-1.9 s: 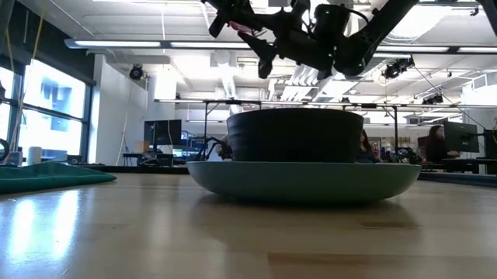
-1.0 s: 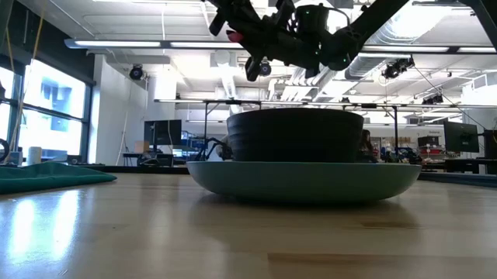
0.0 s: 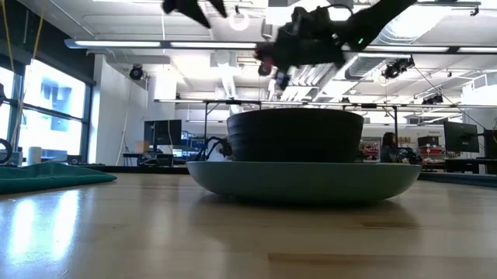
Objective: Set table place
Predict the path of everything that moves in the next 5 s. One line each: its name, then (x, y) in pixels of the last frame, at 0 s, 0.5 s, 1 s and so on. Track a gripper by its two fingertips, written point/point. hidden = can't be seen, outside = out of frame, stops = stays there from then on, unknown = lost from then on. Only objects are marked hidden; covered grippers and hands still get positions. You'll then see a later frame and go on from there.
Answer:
fork with red handle: (266, 51) (371, 52) (405, 77) (449, 126) (452, 154) (454, 157) (454, 156) (453, 153) (453, 154) (453, 154) (454, 162)
robot's left gripper: (213, 26)/(227, 16) (198, 19)/(215, 11) (196, 21)/(210, 15) (197, 21)/(209, 14) (197, 21)/(210, 14) (200, 19)/(213, 12) stops
robot's right gripper: (258, 55)/(258, 55) (362, 63)/(362, 63) (393, 95)/(393, 95) (452, 162)/(452, 162) (460, 195)/(460, 195) (472, 203)/(472, 203) (469, 198)/(469, 198) (485, 212)/(485, 212) (482, 216)/(482, 216) (482, 216)/(485, 218) (479, 215)/(486, 219)

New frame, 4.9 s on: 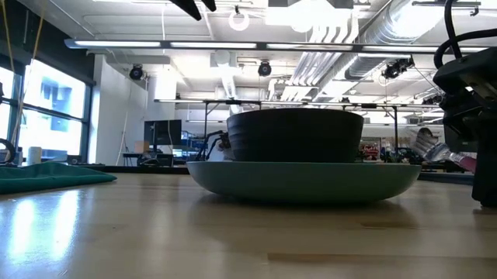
fork with red handle: (455, 157) (452, 182) (452, 182) (451, 182) (449, 183) (448, 186) (449, 193) (450, 195) (447, 192) (443, 189) (441, 188)
robot's right gripper: (480, 215)/(485, 219) (477, 212)/(486, 218) (482, 209)/(491, 215) (482, 207)/(490, 213) (478, 210)/(487, 217) (475, 207)/(494, 220) outside (446, 167)/(449, 169) (406, 170)/(406, 170) (393, 192)/(393, 192) (384, 192)/(384, 192)

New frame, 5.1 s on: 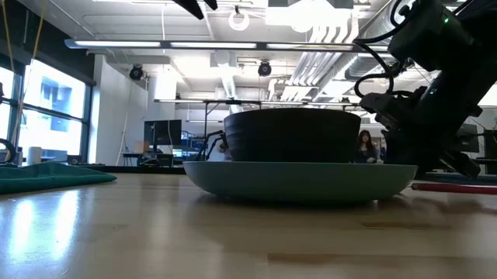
fork with red handle: (441, 188) (453, 191) stops
robot's left gripper: (203, 19)/(215, 10) (203, 18)/(215, 10) (204, 18)/(216, 11) (227, 47)/(239, 42) (194, 41)/(205, 38) (188, 29)/(200, 24) (188, 28)/(203, 23) (188, 28)/(205, 22) (188, 27)/(205, 22) (191, 27)/(209, 20) (231, 46)/(251, 40)
robot's right gripper: (384, 191)/(384, 191) (386, 144)/(386, 144) (456, 152)/(456, 152) (413, 121)/(413, 121) (358, 122)/(358, 123) (354, 137)/(361, 140) (355, 162)/(363, 166) (347, 173)/(353, 179) (347, 174)/(351, 178) (341, 162)/(341, 162) (335, 83)/(335, 83)

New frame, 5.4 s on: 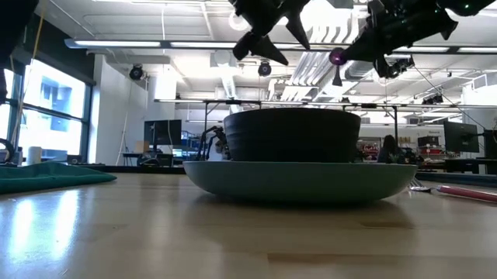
purple metal spoon: (338, 65) (330, 52) (329, 50) (328, 49) (327, 46) (323, 40) (322, 44) (322, 48) stops
robot's left gripper: (289, 62)/(309, 48) (303, 55)/(321, 36) (313, 74)/(331, 55) (319, 69)/(335, 51) (326, 61)/(329, 58) (324, 64)/(332, 54) (328, 60)/(328, 60) (326, 64)/(326, 64) stops
robot's right gripper: (340, 57)/(340, 57) (333, 43)/(333, 43) (331, 40)/(331, 40) (331, 40)/(331, 40) (330, 40)/(330, 40) (327, 30)/(327, 30) (328, 35)/(328, 35) (329, 40)/(329, 40) (330, 48)/(330, 48) (329, 46)/(329, 46) (331, 50)/(331, 50)

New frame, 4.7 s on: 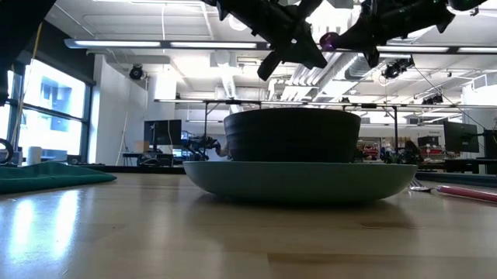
purple metal spoon: (323, 50) (323, 50) (322, 50) (322, 49) (321, 46) (306, 40) (268, 32) (235, 22) (228, 41) (229, 80) (224, 105)
robot's left gripper: (325, 63)/(325, 63) (325, 63)/(326, 62) (323, 65)/(323, 65) (322, 66)/(322, 66) (324, 58)/(324, 57) (310, 63)/(310, 63) (256, 33)/(256, 33) (177, 18)/(177, 18) (176, 30)/(176, 30) (199, 76)/(199, 76) (203, 110)/(203, 110)
robot's right gripper: (331, 49)/(331, 49) (332, 51)/(332, 51) (331, 50)/(331, 50) (331, 50)/(331, 50) (331, 47)/(331, 53) (343, 21)/(344, 29) (358, 27)/(360, 32) (360, 33)/(364, 40) (360, 25)/(363, 33) stops

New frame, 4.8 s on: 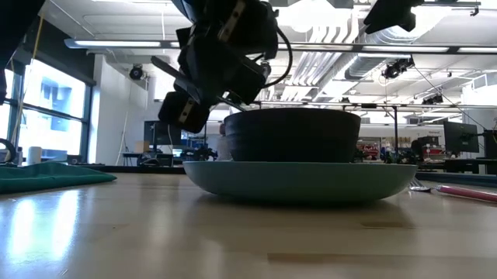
purple metal spoon: (225, 102) (221, 110) (223, 112) (237, 115) (231, 133) (233, 130) (235, 127) stops
black bowl: (292, 147) (292, 147) (292, 147) (292, 147) (281, 143) (286, 144) (291, 146) stops
robot's left gripper: (203, 105)/(203, 105) (197, 114)/(197, 114) (197, 113)/(198, 113) (207, 113)/(217, 96) (240, 73)/(248, 58) outside (188, 7)/(188, 7) (153, 47)/(153, 47) (133, 76)/(133, 76) (132, 80)/(132, 80) (133, 82)/(133, 82)
robot's right gripper: (364, 26)/(365, 33) (364, 26)/(365, 33) (364, 26)/(365, 33) (364, 26)/(365, 33) (367, 24)/(368, 31) outside outside (396, 23)/(396, 23) (394, 46)/(394, 46) (381, 81)/(381, 81) (381, 84)/(381, 84)

